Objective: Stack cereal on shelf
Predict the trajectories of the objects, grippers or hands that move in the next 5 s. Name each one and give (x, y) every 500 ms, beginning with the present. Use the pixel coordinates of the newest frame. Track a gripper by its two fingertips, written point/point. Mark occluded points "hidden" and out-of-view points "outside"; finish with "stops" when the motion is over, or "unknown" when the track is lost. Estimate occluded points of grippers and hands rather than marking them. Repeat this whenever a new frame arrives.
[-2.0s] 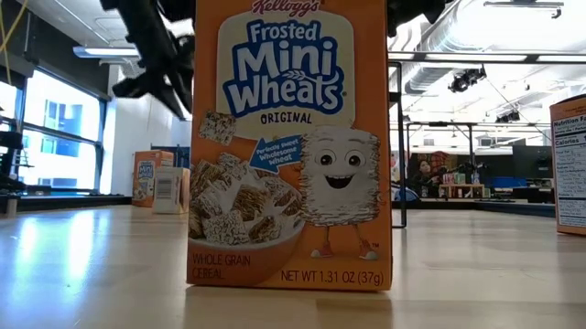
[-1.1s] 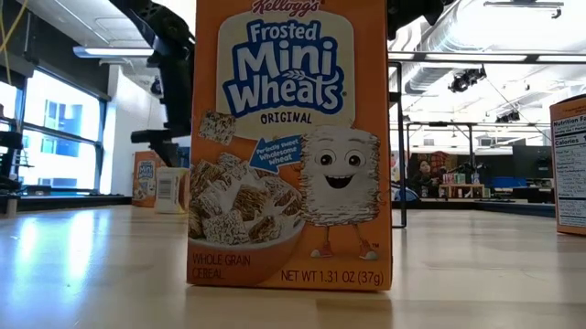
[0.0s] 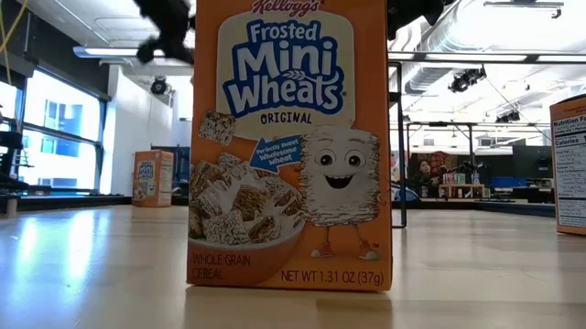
robot's left gripper: (206, 69)/(217, 63) (245, 54)/(256, 50) (253, 64)/(263, 59) (256, 83)/(267, 79) (262, 81)/(272, 77) (260, 83)/(277, 77) (259, 77)/(277, 72) (256, 79)/(275, 74) (251, 68)/(269, 59) (268, 86)/(272, 82) (279, 97)/(279, 97)
robot's right gripper: (293, 71)/(300, 89) (293, 71)/(300, 89) (293, 71)/(299, 89) (292, 70)/(299, 88) (292, 70)/(299, 88) (292, 70)/(299, 88) (292, 70)/(299, 88) (293, 69)/(298, 87) (295, 66)/(299, 84) (332, 71)/(333, 75) (339, 89)/(339, 89)

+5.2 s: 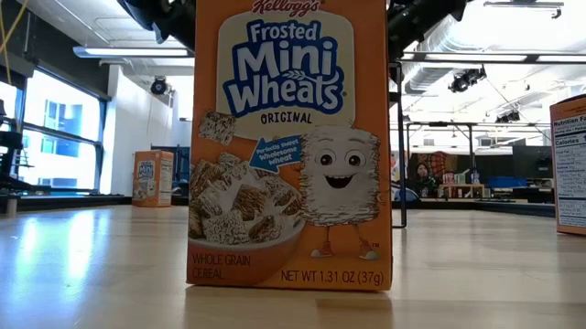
robot's left gripper: (278, 99)/(278, 99) (278, 88)/(278, 88) (273, 91)/(273, 91) (265, 99)/(265, 99) (272, 87)/(272, 87) (272, 81)/(272, 81) (265, 68)/(265, 68) (257, 70)/(257, 70) (255, 65)/(255, 65) (253, 69)/(253, 69) (254, 71)/(254, 71)
robot's right gripper: (340, 89)/(340, 90) (339, 98)/(339, 98) (337, 108)/(338, 109) (325, 112)/(325, 113) (327, 120)/(327, 120) (321, 115)/(321, 116) (335, 98)/(340, 104) (441, 68)/(478, 84) (545, 72)/outside outside outside/(538, 121)

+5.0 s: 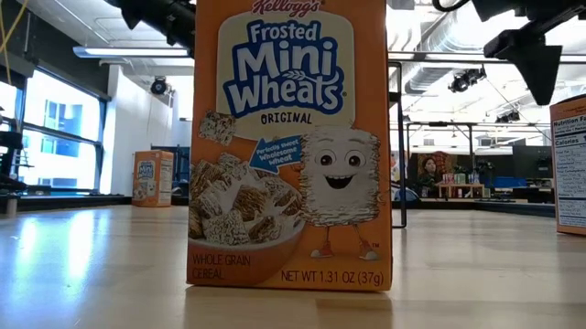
orange cereal box with purple tape: (580, 165) (580, 165) (584, 165) (584, 165) (583, 165) (581, 165) (576, 175) (543, 209) stops
robot's left gripper: (254, 71)/(254, 71) (254, 71)/(254, 71) (254, 71)/(254, 71) (243, 44)/(243, 44) (221, 44)/(221, 44) (220, 45)/(220, 45) (221, 46)/(221, 46) (220, 48)/(220, 48) (219, 46)/(219, 46) (190, 65)/(190, 65) (172, 33)/(172, 33)
robot's right gripper: outside/(538, 121) outside/(576, 141) outside/(584, 147) (584, 7)/(559, 44) outside outside/(554, 85) outside/(576, 133) outside/(584, 145) (493, 115)/(493, 117) (491, 74)/(491, 76) (506, 178)/(506, 178)

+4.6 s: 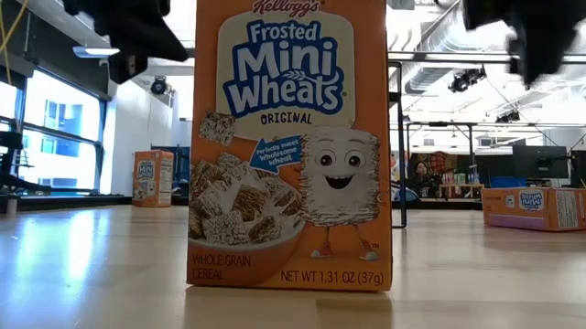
orange cereal box with purple tape: (541, 209) (541, 209) (541, 209) (543, 210) (548, 212) (544, 213) (537, 213) (535, 214) (524, 216) (508, 218) (506, 218)
robot's left gripper: (186, 59)/(186, 59) (164, 23)/(164, 23) (138, 2)/(138, 2) (142, 8)/(142, 8) (141, 9)/(141, 9) (141, 17)/(141, 17) (146, 16)/(146, 16) (138, 40)/(138, 40) (135, 36)/(135, 36) (140, 53)/(140, 53) (204, 52)/(204, 52)
robot's right gripper: (518, 104)/(518, 106) (510, 191)/(510, 191) (523, 165)/(523, 165) (527, 208)/(527, 208) (518, 109)/(518, 109) (539, 187)/(539, 187) (501, 170)/(501, 170) (518, 178)/(518, 178) (461, 152)/(461, 152) outside outside

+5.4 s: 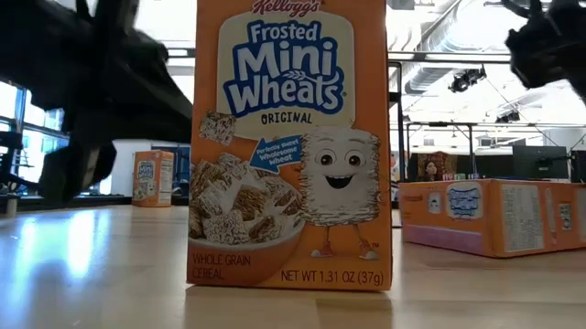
orange cereal box with purple tape: (497, 218) (493, 217) (489, 217) (489, 217) (472, 217) (438, 216) (412, 216) (423, 216) (427, 215) (425, 198) (425, 159)
orange Mini-Wheats cereal box: (290, 137) (290, 137) (290, 137) (290, 137) (290, 137) (290, 137) (295, 136) (325, 134) (348, 137) (353, 138) (353, 138)
robot's left gripper: (216, 140)/(216, 140) (255, 169)/(255, 169) (268, 174)/(268, 174) (260, 173)/(260, 173) (258, 175)/(258, 175) (269, 178)/(269, 178) (266, 183)/(266, 183) (298, 204)/(298, 204) (302, 204)/(302, 204) (320, 177)/(320, 177) (331, 103)/(331, 103)
robot's right gripper: (574, 212)/(574, 212) (509, 153)/(509, 153) (551, 199)/(551, 199) (554, 181)/(554, 181) (502, 177)/(502, 177) (487, 209)/(487, 209) (444, 199)/(444, 199) (461, 197)/(461, 197) (483, 221)/(483, 221) stops

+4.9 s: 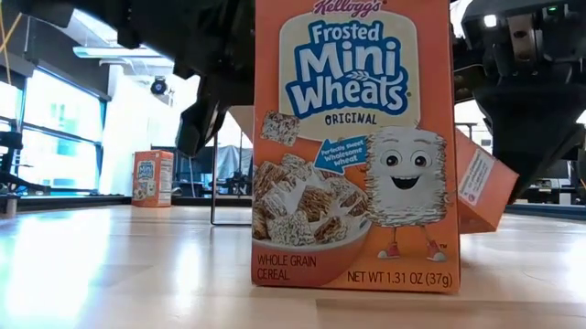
orange cereal box with purple tape: (430, 160) (406, 157) (396, 155) (376, 171) (355, 187) (338, 199) (334, 200) (330, 201) hidden hidden hidden
robot's left gripper: (329, 103)/(329, 103) (347, 90)/(347, 90) (356, 86)/(356, 86) (365, 79)/(365, 79) (346, 71)/(346, 71) (254, 181)/(254, 181) (236, 169)/(236, 169) (246, 188)/(246, 188) (264, 167)/(265, 167) (232, 122)/(232, 122) (218, 87)/(218, 87)
robot's right gripper: (478, 223)/(478, 223) (438, 209)/(445, 218) (446, 212)/(447, 213) (432, 163)/(432, 163) (434, 132)/(434, 132) (443, 162)/(443, 162) (436, 158)/(436, 158) (428, 149)/(428, 149) (437, 135)/(437, 135) (429, 174)/(429, 174) (476, 228)/(476, 228)

